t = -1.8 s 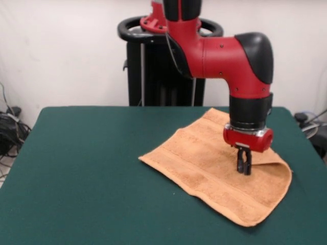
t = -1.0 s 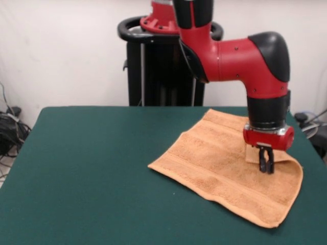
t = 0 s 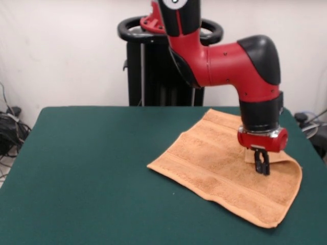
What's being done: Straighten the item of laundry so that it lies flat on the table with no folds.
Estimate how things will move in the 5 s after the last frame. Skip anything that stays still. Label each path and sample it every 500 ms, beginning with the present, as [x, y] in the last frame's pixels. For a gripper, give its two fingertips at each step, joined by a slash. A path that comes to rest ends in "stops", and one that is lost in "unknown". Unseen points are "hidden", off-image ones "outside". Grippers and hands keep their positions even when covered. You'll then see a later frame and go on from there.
orange towel: [234, 166] [234, 166] [234, 166] [234, 166] [234, 165] [233, 163] [232, 157] [227, 145] [225, 141] stops
gripper: [266, 173]/[266, 173] [266, 173]/[266, 173] [266, 173]/[266, 173] [266, 172]/[266, 172] [266, 172]/[266, 172] [267, 169]/[267, 169] [266, 161]/[266, 161] [261, 146]/[261, 146] [250, 122]/[250, 122] [250, 120]/[250, 120] [249, 126]/[249, 126]

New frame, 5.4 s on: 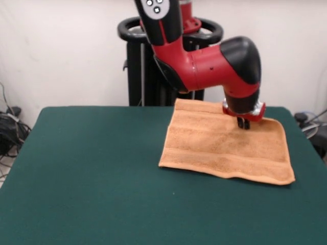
gripper: [247, 126]/[247, 126] [245, 127]/[245, 127] [244, 127]/[244, 127] [246, 128]/[246, 128] [237, 135]/[237, 135] [235, 140]/[235, 140] [234, 140]/[234, 140] [233, 136]/[233, 136] [231, 148]/[231, 148] [215, 170]/[215, 170] [209, 176]/[209, 176]

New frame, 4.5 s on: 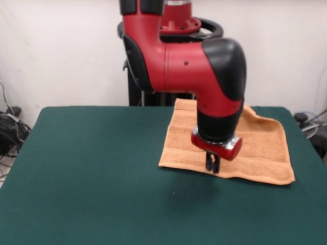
orange towel: [225, 141] [225, 141] [225, 141] [224, 141] [221, 143] [218, 144] [217, 144] [219, 141] [220, 138] stops
gripper: [215, 170]/[215, 170] [209, 176]/[209, 176] [209, 176]/[209, 176] [209, 176]/[209, 176] [202, 174]/[202, 174] [193, 174]/[193, 174] [189, 172]/[189, 172] [191, 159]/[191, 159] [194, 145]/[194, 145] [195, 144]/[195, 144] [196, 152]/[196, 152]

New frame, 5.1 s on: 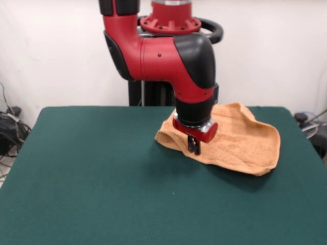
orange towel: [220, 136] [220, 136] [220, 137] [217, 144] stops
gripper: [196, 152]/[196, 152] [196, 152]/[196, 152] [196, 146]/[196, 146] [195, 139]/[195, 139] [201, 134]/[201, 134] [202, 134]/[202, 134] [206, 139]/[206, 139] [209, 146]/[209, 146] stops

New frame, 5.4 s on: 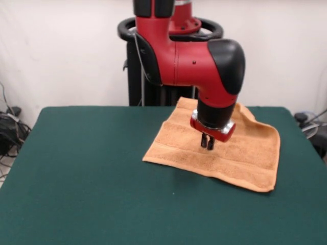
orange towel: [217, 144] [216, 145] [212, 150] [201, 161] [198, 167] stops
gripper: [208, 148]/[208, 148] [207, 148]/[207, 148] [205, 149]/[205, 149] [190, 163]/[190, 163] [174, 182]/[174, 182] [169, 189]/[169, 189] [167, 188]/[167, 188] [166, 183]/[166, 183] [172, 177]/[172, 177] [182, 168]/[182, 168] [190, 153]/[190, 153]

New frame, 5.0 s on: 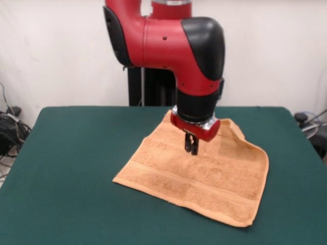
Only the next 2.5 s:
gripper: [193, 152]/[193, 152] [208, 143]/[208, 143] [232, 143]/[232, 143] [236, 143]/[236, 143] [238, 138]/[238, 138] [245, 124]/[245, 124]

